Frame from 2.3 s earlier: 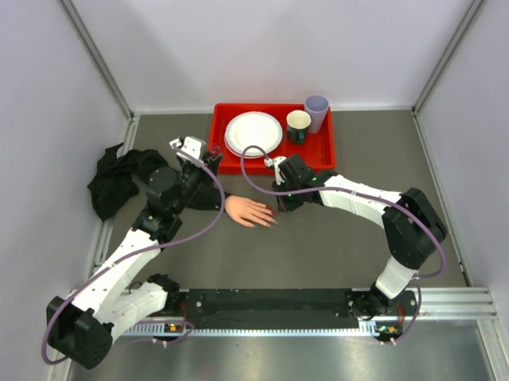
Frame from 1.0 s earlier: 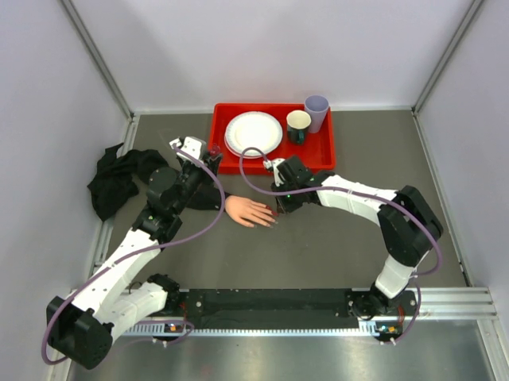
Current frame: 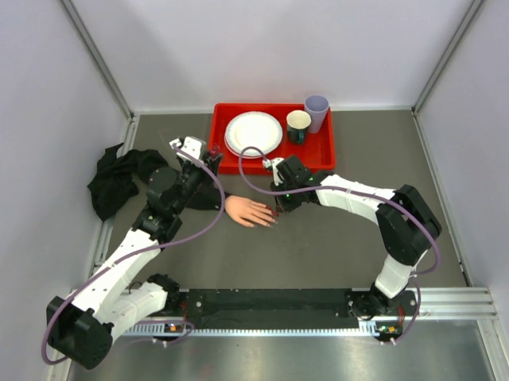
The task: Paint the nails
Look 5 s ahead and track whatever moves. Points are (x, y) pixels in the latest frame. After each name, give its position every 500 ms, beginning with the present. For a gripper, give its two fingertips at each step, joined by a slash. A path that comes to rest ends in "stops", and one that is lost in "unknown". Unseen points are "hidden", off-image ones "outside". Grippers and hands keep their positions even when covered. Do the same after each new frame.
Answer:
red nail polish bottle: (215, 151) (215, 151) (215, 151) (220, 161) (255, 198) (258, 204) (260, 209) stops
white nail polish brush cap: (278, 204) (278, 202) (282, 201) (308, 185) (299, 173) (285, 185) (274, 196) stops
robot's left gripper: (215, 151)/(221, 154) (215, 151)/(221, 154) (215, 152)/(221, 154) (223, 162)/(228, 165) (261, 202)/(261, 207) (263, 209)/(264, 215) (263, 212)/(264, 218) stops
robot's right gripper: (279, 210)/(281, 209) (278, 208)/(279, 207) (284, 204)/(285, 203) (306, 184)/(308, 184) (299, 172)/(300, 170) (279, 191)/(281, 189) (273, 197)/(274, 195) stops

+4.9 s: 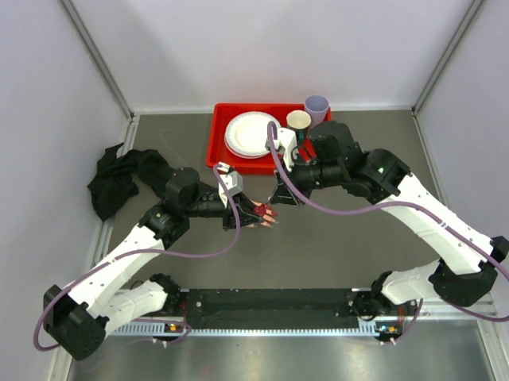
red nail polish bottle: (259, 210) (259, 210) (259, 211) (259, 212) (258, 214) (258, 221) (259, 225) (260, 226) (260, 230) stops
white nail polish brush cap: (272, 198) (270, 199) (269, 200) (266, 202) (265, 206) (263, 213) (263, 217) (264, 218) (266, 221) stops
robot's left gripper: (263, 213)/(264, 219) (263, 213)/(264, 219) (263, 214)/(263, 220) (263, 214)/(264, 220) (263, 214)/(264, 220) (263, 223)/(264, 229) (264, 226)/(264, 232) (264, 225)/(265, 231) (266, 231)/(265, 238) stops
robot's right gripper: (271, 199)/(272, 197) (270, 201)/(270, 199) (269, 200)/(270, 198) (267, 202)/(268, 200) (262, 207)/(263, 205) (261, 216)/(262, 214) (257, 220)/(261, 215) (255, 219)/(271, 202) (269, 224)/(272, 206) (263, 226)/(263, 217) (264, 230)/(264, 220)

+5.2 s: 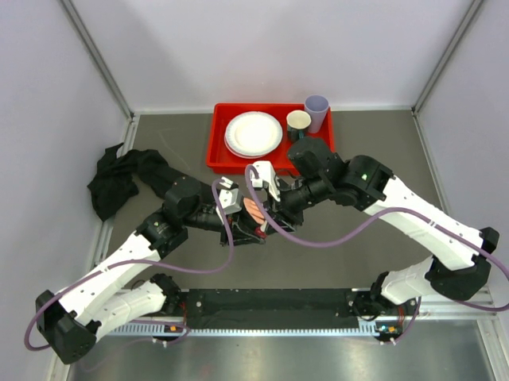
red nail polish bottle: (261, 233) (261, 233) (262, 224) hidden hidden hidden (262, 239) (262, 239) (260, 227) (256, 213) hidden
robot's left gripper: (267, 234)/(266, 241) (267, 234)/(266, 241) (266, 225)/(266, 232) (252, 203)/(256, 209) (252, 198)/(255, 204) (268, 231)/(268, 238) (268, 241)/(267, 247) (268, 241)/(267, 247) (268, 238)/(267, 244) (252, 207)/(255, 213) (248, 198)/(251, 203)
robot's right gripper: (266, 231)/(265, 222) (266, 228)/(266, 220) (266, 221)/(266, 217) (248, 197)/(251, 196) (244, 198)/(264, 191) (271, 220)/(275, 197) (263, 236)/(260, 219) (264, 237)/(261, 222) (262, 226)/(262, 225) (248, 199)/(250, 198) (244, 208)/(268, 195)

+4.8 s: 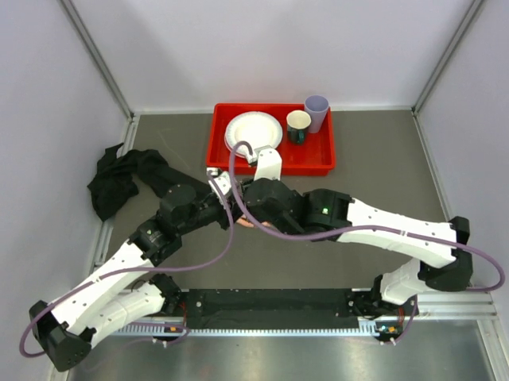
red nail polish bottle: hidden (261, 221) (262, 234) (263, 240) (263, 230) hidden hidden (262, 239) (262, 242) (262, 237) hidden
white nail polish brush cap: hidden (262, 212) (263, 224) (263, 228) (263, 220) hidden hidden (264, 228) (263, 230) (264, 226) hidden
robot's left gripper: (247, 201)/(251, 206) (265, 223)/(266, 230) (268, 243)/(267, 249) (269, 242)/(267, 249) (269, 237)/(268, 244) (248, 205)/(251, 210) (256, 211)/(259, 218) (268, 242)/(266, 248) (268, 243)/(266, 249) (268, 240)/(267, 246) (253, 207)/(257, 213)
robot's right gripper: (244, 202)/(255, 198) (274, 217)/(287, 189) (266, 234)/(267, 210) (263, 232)/(262, 219) (262, 226)/(262, 224) (249, 197)/(252, 196) (270, 201)/(290, 183) (265, 235)/(265, 217) (265, 238)/(263, 226) (260, 228)/(260, 227) (254, 199)/(255, 198)

